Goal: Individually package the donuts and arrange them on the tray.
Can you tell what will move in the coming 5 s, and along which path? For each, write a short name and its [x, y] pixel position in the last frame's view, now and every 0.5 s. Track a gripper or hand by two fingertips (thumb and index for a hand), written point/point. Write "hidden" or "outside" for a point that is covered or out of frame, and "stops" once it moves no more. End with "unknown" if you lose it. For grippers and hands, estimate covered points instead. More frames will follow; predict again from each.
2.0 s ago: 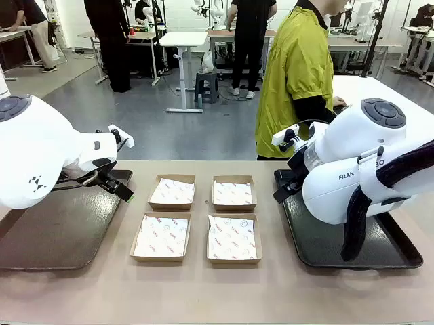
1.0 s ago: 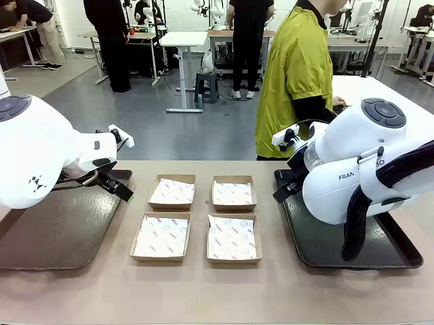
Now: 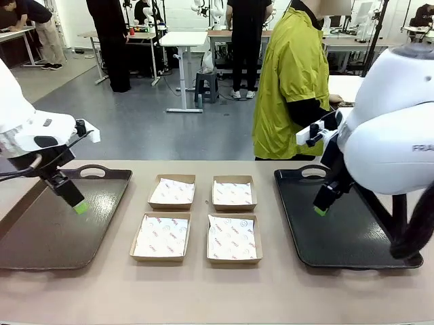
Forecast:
yellow frosted donut: hidden [346, 108] [331, 110] [304, 105] [276, 102] [237, 100] [212, 99] [208, 107] [201, 113] [186, 118] [182, 124]
chocolate frosted donut: hidden hidden [339, 104] [323, 102] [300, 104] [262, 104] [237, 103] [236, 111] [232, 116] [219, 121] [215, 125]
dark donut with white sprinkles: hidden hidden [358, 114] [324, 111] [283, 108] [235, 106] [206, 106] [201, 116] [195, 123] [183, 131] [178, 137]
red frosted donut: hidden hidden hidden [343, 107] [309, 109] [262, 109] [234, 109] [232, 119] [229, 125] [219, 132] [216, 137]
small black serving tray: [359, 110] [358, 110] [348, 114] [324, 111] [296, 110] [250, 109] [222, 110] [218, 119] [214, 125] [202, 131] [198, 137]
hand on the left: outside outside [330, 117]/[326, 123] [291, 109]/[287, 115] [257, 102]/[252, 108] [215, 98]/[211, 105] [189, 97]/[184, 102] [183, 106]/[178, 111] [174, 113]/[169, 117] [157, 121]/[152, 125] [152, 127]/[146, 131]
hand on the right: [338, 102]/[344, 101] [337, 98]/[344, 98] [339, 101]/[347, 103] [335, 102]/[342, 103] [319, 106]/[327, 108] [280, 108]/[288, 113] [258, 108]/[266, 112] [259, 117]/[267, 122] [258, 122]/[266, 127] [246, 127]/[254, 129] [243, 131]/[251, 134]
robot's left gripper: [81, 211]/[63, 193] [77, 207]/[59, 189] [55, 173]/[56, 178] outside/[12, 186] outside outside stops
robot's right gripper: [344, 191]/[321, 211] [350, 185]/[327, 205] [351, 186]/[341, 185] [388, 205]/[394, 188] [417, 201]/[424, 180] [432, 201]/outside stops

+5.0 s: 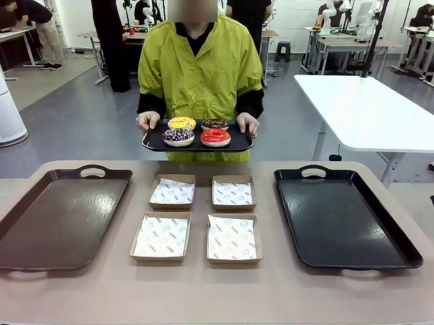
yellow frosted donut: [182, 124] [184, 121] [191, 115] [195, 111] [197, 111] [198, 111] [199, 111] stops
chocolate frosted donut: [215, 125] [216, 123] [222, 117] [226, 113] [227, 113] [228, 113] [229, 114] stops
dark donut with white sprinkles: [178, 137] [182, 133] [187, 127] [193, 123] [194, 122] [196, 122] [196, 123] [196, 123] stops
red frosted donut: [216, 137] [218, 134] [223, 128] [227, 124] [228, 123] [229, 124] [229, 125] [229, 125] stops
small black serving tray: [198, 137] [201, 133] [206, 127] [211, 123] [212, 123] [213, 123] [213, 124] [213, 124] stops
hand on the left: [152, 127]/[146, 131] [155, 124]/[149, 128] [162, 117]/[157, 122] [168, 113]/[163, 118] [170, 113]/[165, 118] [172, 114]/[167, 118] [173, 114]/[167, 118] stops
hand on the right: [243, 131]/[251, 134] [245, 127]/[254, 129] [252, 120]/[258, 125] [256, 117]/[261, 122] [256, 116]/[261, 122] [257, 117]/[262, 122] [258, 118]/[263, 123] [257, 119]/[263, 123] [257, 119]/[263, 123] stops
robot's left gripper: outside outside outside [82, 111]/[65, 132] [144, 149]/[117, 153] [158, 167]/[131, 164] [161, 171]/[135, 169] [161, 171]/[135, 169] [162, 184]/[135, 184] [158, 189]/[150, 189] [158, 189]/[156, 189]

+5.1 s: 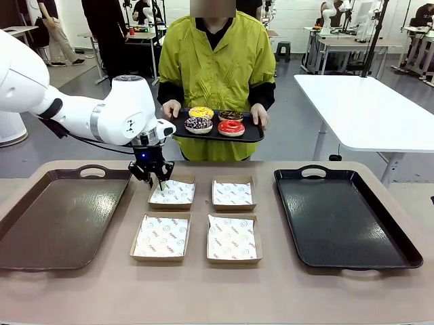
paper-lined cardboard box: [172, 192] [174, 192] [166, 174] [157, 150] [154, 144] stops
yellow frosted donut: [201, 113] [201, 113] [201, 113] [201, 114] [201, 114] [197, 104] [183, 92] [170, 113] [161, 141] [159, 145] [157, 148]
chocolate frosted donut: [231, 116] [231, 116] [230, 116] [230, 116] [231, 116] [231, 118] [232, 119] [233, 120] [231, 121] [227, 121] [222, 121]
dark donut with white sprinkles: [199, 125] [199, 125] [199, 125] [199, 126] [199, 127] [199, 129] [201, 131] [204, 132] [203, 134] [197, 133] [191, 133]
small black serving tray: [216, 126] [216, 125] [216, 126] [216, 126] [216, 127] [217, 129] [218, 129] [221, 130] [219, 131] [214, 131] [208, 131]
hand on the left: [175, 116]/[170, 119] [175, 116]/[170, 119] [179, 112]/[179, 112] [185, 107]/[191, 102] [193, 115]/[209, 113] [190, 108]/[205, 103] [171, 94]/[191, 87] [153, 112]/[179, 108] [147, 134]/[169, 136] [156, 129]/[165, 132] [165, 124]/[160, 128]
robot's left gripper: [159, 189]/[156, 189] [157, 188]/[157, 188] [150, 177]/[149, 177] [133, 138]/[133, 138] [133, 135]/[133, 135] stops

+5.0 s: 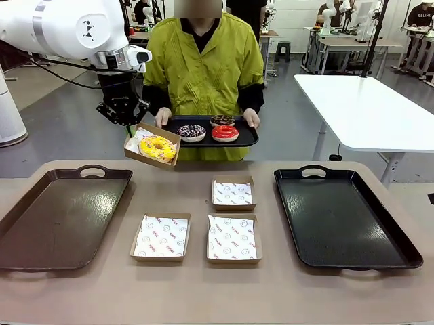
paper-lined cardboard box: [153, 146] [111, 137] [69, 148] [76, 160] [74, 156] [78, 159] [81, 162] [87, 169] [95, 179] [100, 182] [103, 182]
yellow frosted donut: [157, 148] [117, 139] [75, 152] [83, 164] [80, 160] [83, 163] [87, 166] [92, 172] [100, 181] [104, 184] [108, 183]
chocolate frosted donut: [222, 121] [220, 121] [223, 119] [228, 118] [231, 116] [230, 116] [230, 115] stops
dark donut with white sprinkles: [191, 133] [188, 131] [192, 128] [197, 125] [199, 123] [199, 123] [198, 123] stops
red frosted donut: [225, 133] [222, 132] [225, 129] [229, 127] [232, 125] [231, 125] [231, 125] [230, 125] stops
small black serving tray: [208, 131] [205, 131] [209, 128] [214, 126] [216, 124] [215, 124] [215, 124] stops
hand on the left: [165, 124]/[160, 128] [161, 123]/[157, 127] [165, 121]/[160, 125] [170, 117]/[166, 122] stops
hand on the right: [251, 125]/[257, 127] [249, 125]/[255, 127] [252, 122]/[257, 125] [256, 121]/[262, 124] [260, 118]/[264, 121] [260, 118]/[264, 121] [259, 118]/[264, 121] [259, 118]/[264, 121] outside outside outside
robot's left gripper: [131, 135]/[131, 135] [90, 127]/[89, 127] [50, 138]/[50, 138] [57, 152]/[57, 152] [55, 147]/[54, 147] [55, 147]/[54, 147] [55, 147]/[55, 147] [70, 161]/[69, 161] [75, 172]/[75, 172] [82, 175]/[81, 175] [85, 174]/[84, 174]
robot's right gripper: [430, 199]/outside [385, 144]/[374, 120] [329, 131]/[306, 116] [297, 141]/[271, 132] [285, 160]/[257, 153] [285, 162]/[257, 156] [285, 166]/[257, 160] [266, 179]/[236, 179] [263, 184]/[234, 182] [263, 189]/[236, 186] [262, 194]/[235, 191]

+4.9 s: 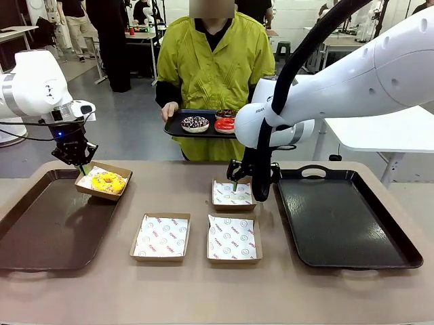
paper-lined cardboard box: [234, 193] [234, 193] [231, 193] [230, 194] [227, 187] [245, 157] [247, 149] stops
chocolate frosted donut: [227, 115] [227, 115] [227, 115] [227, 114] [227, 114] [229, 114] [228, 114] [227, 115] [223, 105] [220, 98] [229, 120]
dark donut with white sprinkles: [195, 124] [195, 124] [195, 123] [195, 124] [195, 124] [197, 124] [197, 126] [196, 127] [197, 128] [199, 130] [201, 132]
hand on the left: [170, 115]/[165, 121] [170, 115]/[165, 121] [170, 115]/[165, 120] [170, 115]/[165, 120] [171, 112]/[166, 118] [170, 102]/[161, 114] [212, 104]/[218, 101] [222, 112]/[235, 108] [218, 108]/[235, 104] [213, 102]/[231, 95] [218, 121]/[236, 115]
robot's left gripper: [85, 174]/[84, 174] [95, 171]/[72, 173] [93, 173]/[75, 174] [96, 171]/[69, 173] [92, 162]/[65, 169] [37, 132]/[22, 155] outside stops
robot's right gripper: [262, 192]/[235, 189] [251, 196]/[244, 195] [250, 196]/[247, 196] [249, 196]/[249, 196] [246, 189]/[245, 189] [267, 157]/[266, 157] [271, 145]/[270, 145] stops

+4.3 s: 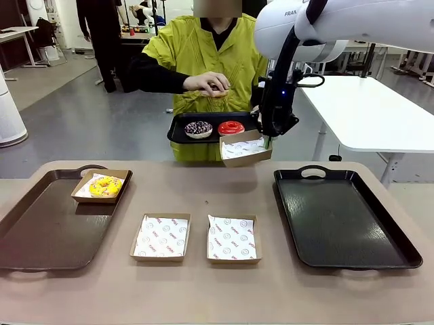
paper-lined cardboard box: [245, 148] [245, 149] [245, 149] [247, 149] [253, 148] [283, 151] [316, 161] [326, 173] stops
chocolate frosted donut: [216, 90] [225, 111] [235, 132] [244, 149] [249, 148] [278, 151] [310, 163] [319, 174] stops
dark donut with white sprinkles: [198, 129] [200, 131] [203, 133] [203, 135] [194, 134] [186, 132] [185, 131] [187, 131] [194, 129] [198, 128] [200, 128]
red frosted donut: [231, 129] [232, 130] [234, 131] [233, 132] [227, 132] [221, 132] [219, 131] [222, 131] [228, 129] [232, 129] [234, 128]
small black serving tray: [215, 128] [216, 130] [218, 131] [218, 133] [211, 132] [204, 131] [202, 130] [205, 131] [212, 129] [216, 128] [218, 128]
hand on the left: [212, 94]/[229, 87] [216, 113]/[234, 107] [221, 132]/[239, 127] [218, 145]/[234, 141] [183, 132]/[186, 134] [159, 125]/[154, 129] [157, 124]/[151, 128] [160, 123]/[154, 128] [167, 121]/[162, 126] [171, 120]/[166, 124] [173, 119]/[168, 124]
hand on the right: [256, 118]/[262, 123] outside outside outside outside [248, 123]/[253, 127] [247, 123]/[252, 127] [250, 124]/[255, 127] [256, 123]/[262, 126] [260, 122]/[265, 126] [262, 121]/[267, 125]
robot's left gripper: outside outside outside outside outside [5, 118]/outside [55, 118]/[32, 139] [111, 156]/[81, 165] [139, 184]/[108, 189] [149, 206]/[117, 208] [149, 207]/[117, 208]
robot's right gripper: [268, 147]/[267, 147] [268, 147]/[267, 147] [268, 147]/[267, 147] [268, 147]/[267, 147] [268, 147]/[267, 147] [306, 147]/[306, 147] [358, 158]/[357, 158] [350, 172]/[350, 172] [344, 174]/[343, 174] stops

